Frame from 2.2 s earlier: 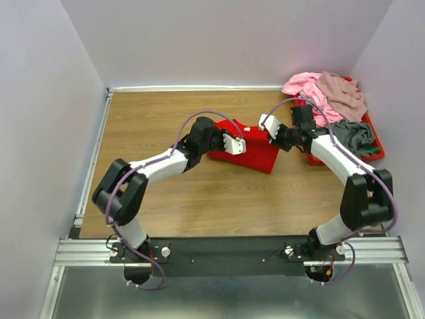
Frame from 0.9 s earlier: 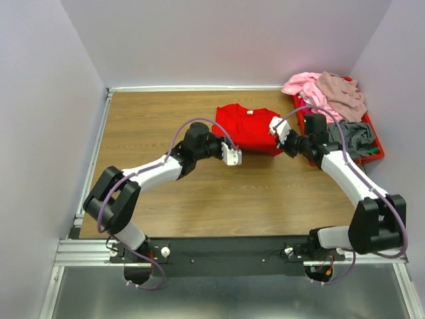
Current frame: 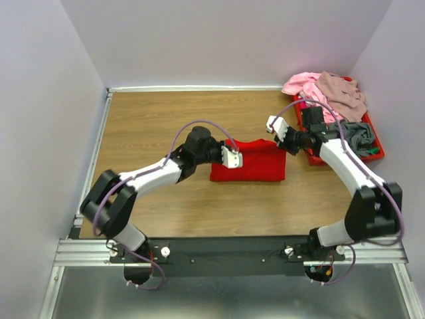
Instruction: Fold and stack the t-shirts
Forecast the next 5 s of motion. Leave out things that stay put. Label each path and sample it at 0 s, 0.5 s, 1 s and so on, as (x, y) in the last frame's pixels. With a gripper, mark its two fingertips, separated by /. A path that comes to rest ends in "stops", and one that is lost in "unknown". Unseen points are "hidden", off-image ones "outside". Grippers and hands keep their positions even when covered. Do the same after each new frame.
red t-shirt: (248, 161) (245, 147) (244, 144) (240, 132) (244, 159) (242, 166) (239, 164) (236, 161) stops
robot's left gripper: (229, 147)/(229, 147) (228, 131)/(228, 131) (223, 133)/(223, 133) (220, 133)/(220, 133) (227, 167)/(227, 167) (218, 154)/(218, 154) (216, 148)/(216, 148) (210, 142)/(213, 148) (173, 115)/(194, 122) (189, 171)/(204, 170) (190, 168)/(205, 166)
robot's right gripper: (280, 146)/(280, 146) (273, 135)/(273, 135) (271, 129)/(271, 129) (274, 129)/(274, 129) (283, 160)/(283, 160) (271, 145)/(271, 145) (263, 139)/(263, 139) (265, 140)/(271, 132) (263, 132)/(275, 124) (259, 147)/(271, 145) (255, 150)/(258, 149)

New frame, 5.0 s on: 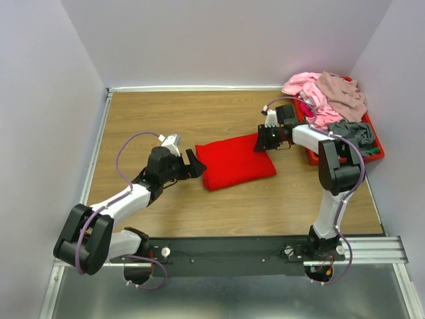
red t-shirt: (236, 161) (235, 162) (235, 162) (211, 148) (163, 124) (139, 114) (134, 114) stops
robot's left gripper: (190, 168)/(205, 166) (194, 173)/(208, 169) (218, 172)/(220, 171) (190, 155)/(190, 155) (139, 128)/(139, 128) (115, 121)/(116, 120) (95, 100)/(113, 96) (151, 86)/(156, 86) (158, 92)/(171, 92) (158, 105)/(167, 105) (162, 112)/(163, 112)
robot's right gripper: (255, 150)/(258, 149) (255, 150)/(255, 150) (255, 150)/(255, 150) (252, 148)/(265, 144) (257, 141)/(269, 133) stops

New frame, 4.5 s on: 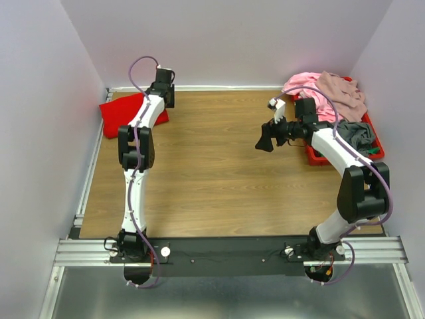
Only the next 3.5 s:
robot's left gripper: (158, 105)/(167, 105) (162, 112)/(163, 112) (167, 124)/(167, 124) (163, 123)/(166, 123) (116, 101)/(129, 99) (123, 123)/(145, 123) (136, 126)/(160, 130) (139, 128)/(163, 131)
robot's right gripper: (256, 146)/(267, 137) (258, 145)/(269, 136) (258, 145)/(269, 136) (258, 146)/(269, 136) (264, 146)/(277, 135) (290, 123)/(313, 116) (302, 124)/(326, 124) (303, 134)/(326, 133)

